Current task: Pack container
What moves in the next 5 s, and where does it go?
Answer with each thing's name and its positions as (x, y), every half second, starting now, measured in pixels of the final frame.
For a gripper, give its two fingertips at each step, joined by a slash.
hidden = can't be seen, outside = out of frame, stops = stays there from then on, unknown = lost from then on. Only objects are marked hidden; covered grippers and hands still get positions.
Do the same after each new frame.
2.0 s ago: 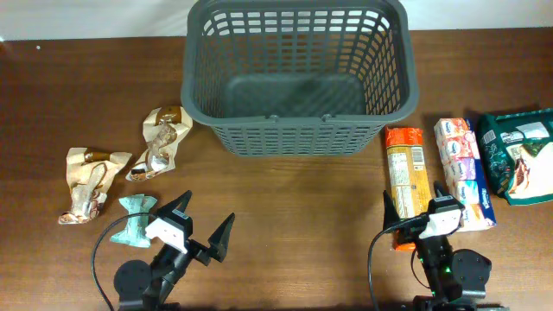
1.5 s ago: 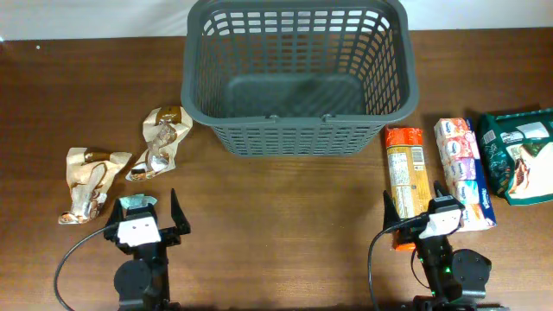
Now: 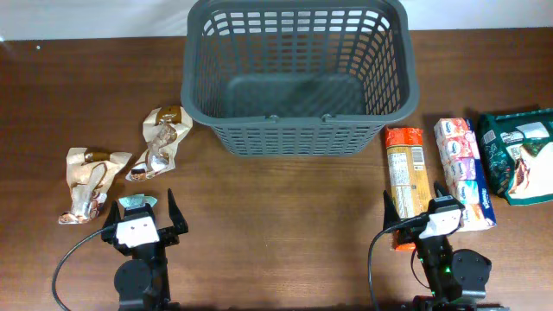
robot's left gripper: (119, 201)/(167, 191) (119, 201)/(167, 191) (120, 201)/(167, 191) (125, 193)/(175, 188) (122, 195)/(180, 201) (137, 206)/(197, 224) (147, 192)/(201, 207) (146, 172)/(198, 184) (144, 170)/(196, 181) stops
robot's right gripper: (387, 193)/(433, 183) (387, 193)/(433, 183) (388, 190)/(430, 183) (376, 200)/(414, 177) (389, 245)/(433, 205) (383, 279)/(423, 239) (388, 235)/(431, 216) (423, 171)/(476, 174) (411, 165)/(457, 159) (397, 156)/(439, 149) (391, 181)/(431, 176)

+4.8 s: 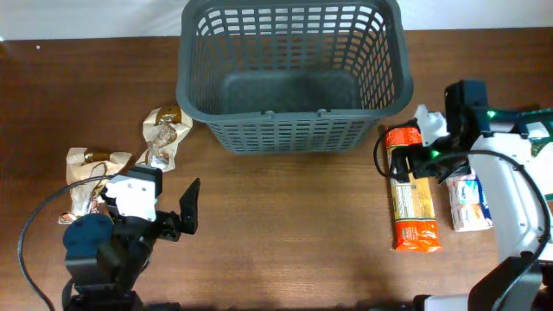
orange spaghetti packet: (411, 189) (411, 189) (411, 189) (411, 189) (411, 189) (411, 184) (403, 182) (428, 150) (490, 79) (422, 35) (340, 24)
robot's left gripper: (145, 170)/(196, 181) (150, 168)/(199, 177) (148, 167)/(197, 175) (145, 167)/(194, 175) (146, 167)/(195, 174) (148, 165)/(196, 171) (147, 162)/(195, 169) (146, 159)/(194, 166) stops
robot's right gripper: (392, 172)/(433, 167) (390, 182)/(430, 179) (384, 187)/(423, 185) (399, 194)/(438, 195) (392, 202)/(428, 205) (404, 198)/(417, 199) (401, 194)/(403, 194) (415, 173)/(419, 173) (482, 102)/(487, 103) outside (332, 34)/(336, 33)

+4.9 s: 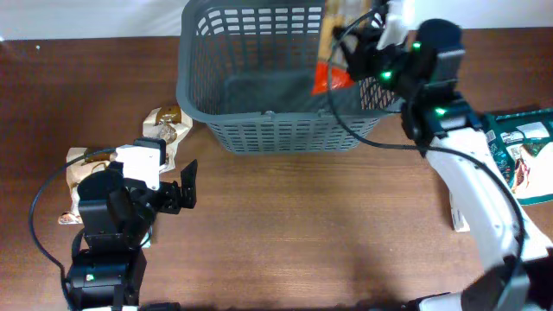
orange spaghetti packet: (341, 22) (329, 31) (317, 39) (295, 91) (292, 100) stops
robot's left gripper: (145, 156)/(194, 163) (145, 156)/(194, 163) (145, 156)/(194, 163) (145, 156)/(194, 163) (145, 156)/(194, 163) (145, 156)/(194, 163) (145, 156)/(194, 163) (146, 161)/(195, 167) (149, 168)/(196, 174) stops
robot's right gripper: (340, 26)/(343, 25) (315, 57)/(317, 56) (313, 60)/(315, 58) (307, 67)/(324, 55) (321, 47)/(333, 40) (458, 72)/(501, 85) (470, 158)/(523, 179) (458, 151)/(507, 149) (441, 160)/(483, 157) (441, 165)/(481, 163) (469, 165)/(471, 165)

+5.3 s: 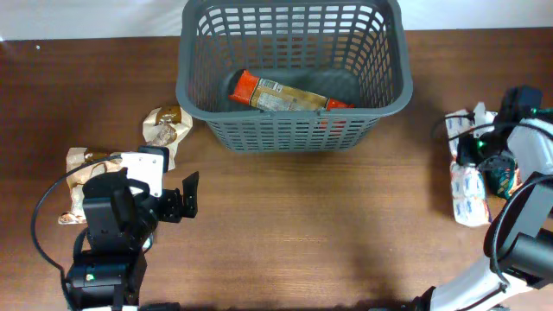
multicoloured tissue multipack: (467, 168) (470, 54) (382, 23) (304, 49) (291, 64) (279, 76) stops
robot's right gripper: (463, 160)/(465, 160) outside outside (286, 40)/(304, 17) (293, 31)/(317, 4) (495, 39)/(551, 50) (528, 100)/outside (497, 127)/(546, 130) (481, 147)/(526, 142) (484, 147)/(529, 140) (479, 151)/(522, 145)

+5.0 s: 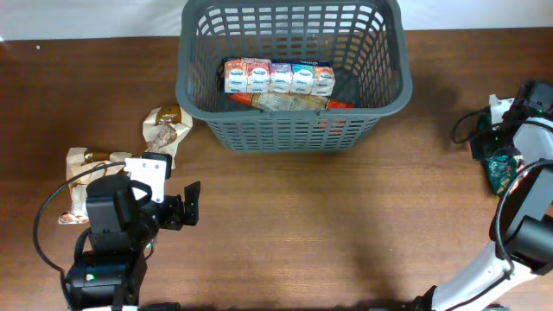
green coffee bag: (520, 155) (521, 152) (524, 151) (521, 136) (515, 86) (471, 34) (326, 40) (346, 64) (303, 95) stops
robot's left gripper: (151, 180)/(197, 185) (151, 180)/(197, 185) (151, 180)/(197, 185) (151, 180)/(197, 185) (151, 180)/(197, 185) (151, 180)/(197, 185) (151, 180)/(197, 185) (151, 180)/(197, 185) (151, 180)/(197, 185) (124, 183)/(174, 182) (79, 176)/(134, 165)
robot's right gripper: (480, 150)/(523, 144) (502, 148)/(515, 147) (510, 147)/(511, 147) (507, 137)/(508, 137) (519, 61)/(519, 61) outside (323, 3)/(323, 3) (348, 46)/(351, 45) (332, 55)/(381, 31) (408, 29)/(482, 19) outside

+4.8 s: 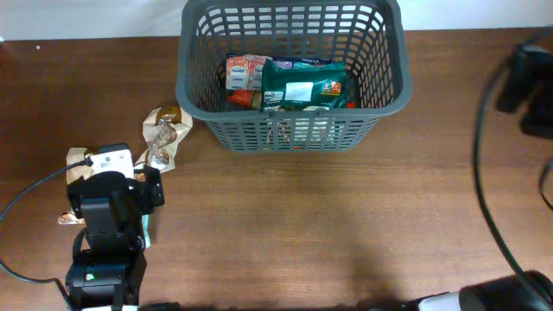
beige and brown snack pouch: (161, 143) (161, 143) (161, 143) (161, 143) (161, 143) (161, 143) (160, 141) (154, 137) (123, 82) hidden (294, 36)
robot's left gripper: (91, 178)/(145, 169) (77, 171)/(132, 158) (81, 168)/(136, 157) (99, 162)/(153, 157) (141, 159)/(185, 164) (130, 155)/(172, 159) (144, 158)/(182, 163) (164, 157)/(167, 158) (153, 132)/(155, 132) outside (281, 59)/(283, 61)
robot's right gripper: (516, 44)/outside outside (490, 154)/outside (456, 158)/(503, 183) (477, 166)/(522, 193) (469, 165)/(514, 189) (456, 174)/(501, 196) (456, 183)/(503, 204) (454, 185)/(501, 205) stops

